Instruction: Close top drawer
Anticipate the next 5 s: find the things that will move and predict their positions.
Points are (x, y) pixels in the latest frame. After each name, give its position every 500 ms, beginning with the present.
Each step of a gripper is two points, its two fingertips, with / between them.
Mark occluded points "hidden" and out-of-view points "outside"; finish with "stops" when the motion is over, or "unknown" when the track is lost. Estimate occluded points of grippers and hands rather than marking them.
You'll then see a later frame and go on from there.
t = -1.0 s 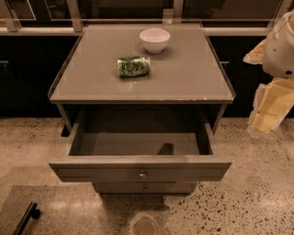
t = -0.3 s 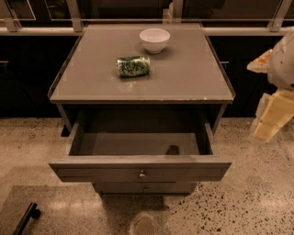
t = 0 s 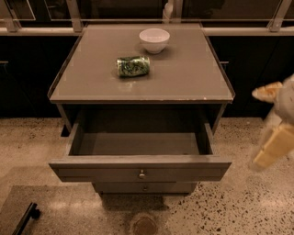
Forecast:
grey drawer with metal knob: (141, 146) (141, 146) (141, 146) (141, 146) (141, 146) (141, 146) (140, 144) (140, 142) (140, 139) (141, 134) (141, 131)
robot gripper with yellow fingers: (253, 94)/(255, 168) (247, 138)/(238, 200) (239, 157)/(226, 201) (235, 168)/(228, 187) (233, 172)/(230, 179) (228, 180)/(227, 185) (221, 178)/(220, 183) (212, 172)/(211, 177) (203, 167)/(203, 171) (202, 164)/(202, 168) (198, 155)/(198, 159)

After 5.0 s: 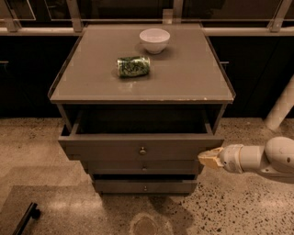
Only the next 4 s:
grey drawer with metal knob: (141, 131) (141, 128) (141, 126) (141, 125) stops
robot gripper with yellow fingers: (198, 155)/(198, 159) (195, 149)/(195, 153) (192, 144)/(192, 148) (189, 138)/(189, 142) (186, 132)/(187, 136) (185, 137)/(185, 140) (202, 146)/(202, 150) (218, 154)/(218, 157) (219, 156)/(219, 160)

